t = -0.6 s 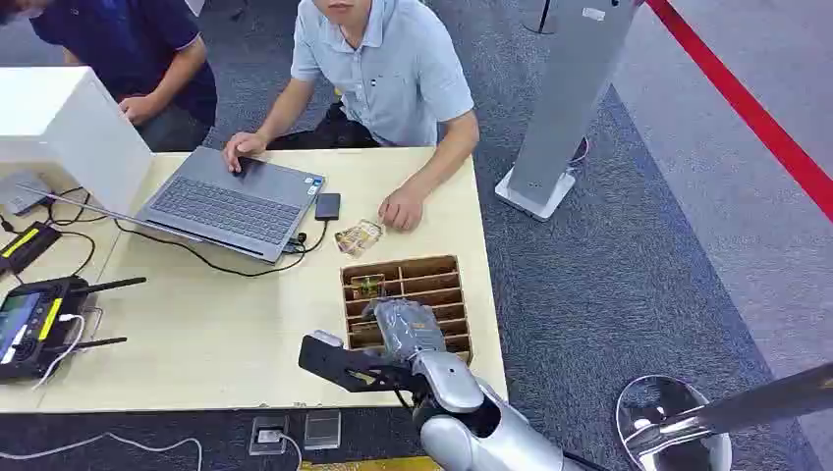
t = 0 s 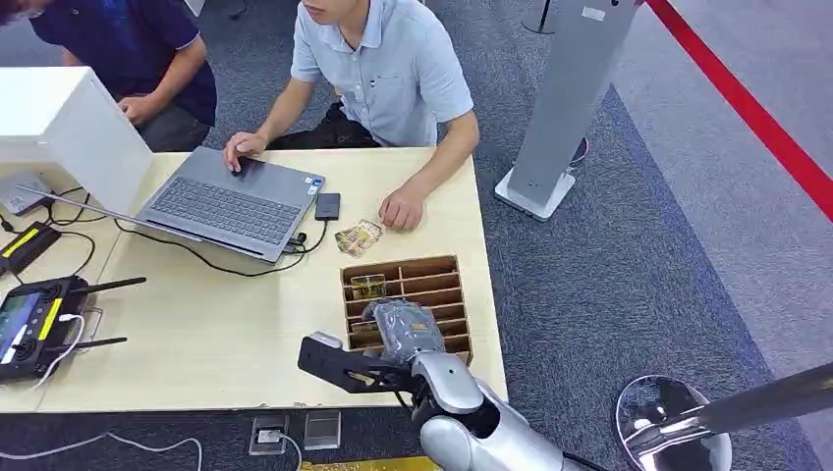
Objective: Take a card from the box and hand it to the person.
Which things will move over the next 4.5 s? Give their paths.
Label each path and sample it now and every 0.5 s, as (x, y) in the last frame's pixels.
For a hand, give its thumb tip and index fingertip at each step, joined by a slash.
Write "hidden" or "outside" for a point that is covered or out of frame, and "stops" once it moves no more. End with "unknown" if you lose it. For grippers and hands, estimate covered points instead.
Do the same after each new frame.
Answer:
wooden divided box: (405, 315) (405, 316) (406, 318) (406, 319) (409, 331) stops
small gold card: (370, 327) (369, 331) (369, 336) (368, 338) (371, 338) (372, 331) (379, 290) (359, 249) hidden hidden
gray robot hand: (379, 341)/(366, 314) (375, 342)/(367, 318) (372, 343)/(368, 323) (371, 342)/(368, 328) (372, 341)/(371, 328) (370, 334)/(370, 321) (369, 296)/(371, 283) (353, 258)/(353, 245) (355, 229)/(354, 215) (363, 203)/(361, 189)
human hand (light blue shirt) on the right: (381, 212)/(387, 223) (381, 212)/(387, 223) (381, 212)/(387, 223) (381, 212)/(387, 223) (381, 212)/(387, 223) (381, 213)/(387, 224) (381, 213)/(387, 224) (396, 206)/(408, 220) (385, 200)/(384, 214) (366, 194)/(346, 208)

